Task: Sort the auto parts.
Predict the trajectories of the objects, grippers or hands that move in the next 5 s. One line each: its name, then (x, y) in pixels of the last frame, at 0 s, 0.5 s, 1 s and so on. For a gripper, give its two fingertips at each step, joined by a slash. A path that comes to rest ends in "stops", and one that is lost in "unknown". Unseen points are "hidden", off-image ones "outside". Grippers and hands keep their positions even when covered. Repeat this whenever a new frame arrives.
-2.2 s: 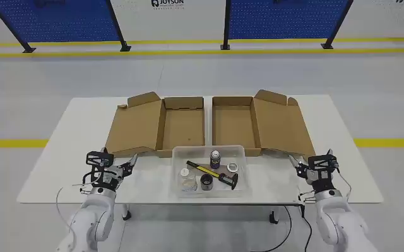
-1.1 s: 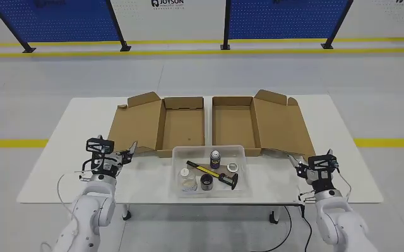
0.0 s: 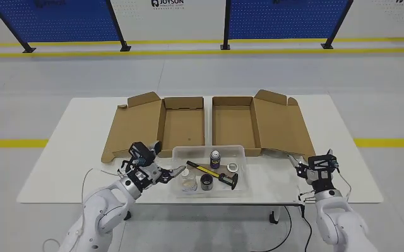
clear plastic bottle: (187, 181) (187, 181) (187, 181) (188, 180) (190, 179) (190, 170) (192, 166) (196, 179) (187, 166) (176, 141) (176, 134)
robot's left gripper: (159, 142)/(186, 169) (173, 156)/(197, 186) (179, 161)/(201, 192) (181, 163)/(202, 193) (189, 168)/(199, 183) (186, 159)/(198, 172) (183, 145)/(194, 160) (193, 167)/(199, 188) (184, 153)/(192, 172) (165, 122)/(179, 133) (164, 108)/(179, 115)

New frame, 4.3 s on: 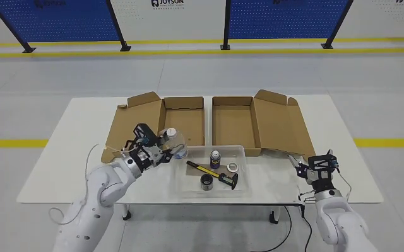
clear plastic bottle: (175, 144) (176, 136) (176, 129) (176, 124) (174, 127) stops
robot's left gripper: (171, 132)/(183, 146) (165, 111)/(179, 119) (168, 109)/(182, 116) (168, 114)/(186, 121) (164, 104)/(192, 117) (173, 94)/(204, 114) (206, 141)/(233, 170) (208, 149)/(234, 178) (207, 151)/(233, 176) (204, 152)/(231, 172) (199, 150)/(227, 167)

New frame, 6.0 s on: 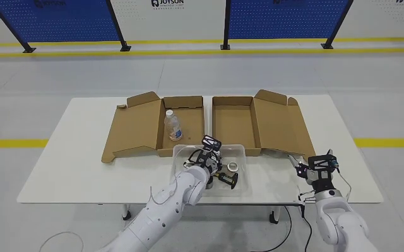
small dark spray can: (216, 159) (221, 153) (228, 159) (227, 173) (216, 166) (198, 145) (185, 136) (175, 136) (170, 139) stops
robot's left gripper: (212, 152)/(222, 158) (217, 144)/(228, 151) (225, 149)/(236, 160) (226, 170)/(236, 184) (222, 169)/(231, 182) (200, 140)/(211, 149) (174, 127)/(186, 132) (164, 127)/(175, 131) (166, 132)/(177, 135) (160, 134)/(184, 141) (156, 125)/(187, 136)

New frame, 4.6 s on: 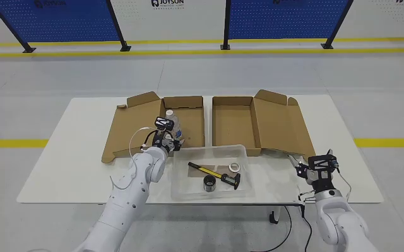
hollow metal cylinder: (210, 183) (210, 183) (210, 183) (210, 183) (210, 183) (210, 183) (209, 183) (209, 183) (209, 183) (211, 173) (215, 168)
robot's left gripper: (158, 133)/(185, 141) (156, 122)/(187, 134) (194, 138)/(221, 164) (197, 164)/(223, 188) (195, 167)/(216, 184) (195, 168)/(212, 182) (199, 171)/(211, 182) (201, 174)/(211, 183) (205, 177)/(208, 179) (208, 167)/(209, 168) (209, 156)/(210, 157)

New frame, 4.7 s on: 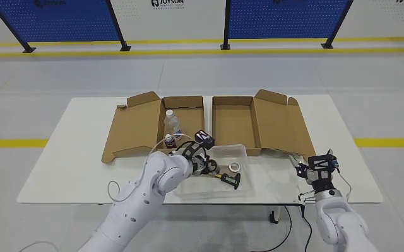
hollow metal cylinder: (212, 168) (216, 168) (219, 169) (217, 163) (206, 150) (194, 137) (192, 139) stops
robot's left gripper: (208, 162)/(209, 162) (213, 157)/(214, 158) (214, 164)/(215, 165) (213, 160)/(214, 161) (199, 136)/(200, 137) (191, 131)/(192, 132) (188, 136)/(189, 137) (178, 130)/(199, 141) (166, 110)/(199, 124) (114, 130)/(157, 134) (109, 133)/(153, 137)

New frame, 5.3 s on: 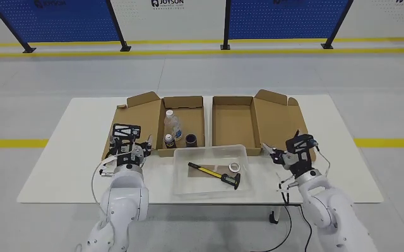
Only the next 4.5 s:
robot's right gripper: (264, 142)/(301, 131) (227, 147)/(253, 129) (221, 157)/(244, 135) (215, 162)/(237, 135) (212, 189)/(229, 159) (214, 192)/(229, 162) (218, 192)/(229, 170) (219, 195)/(230, 171) stops

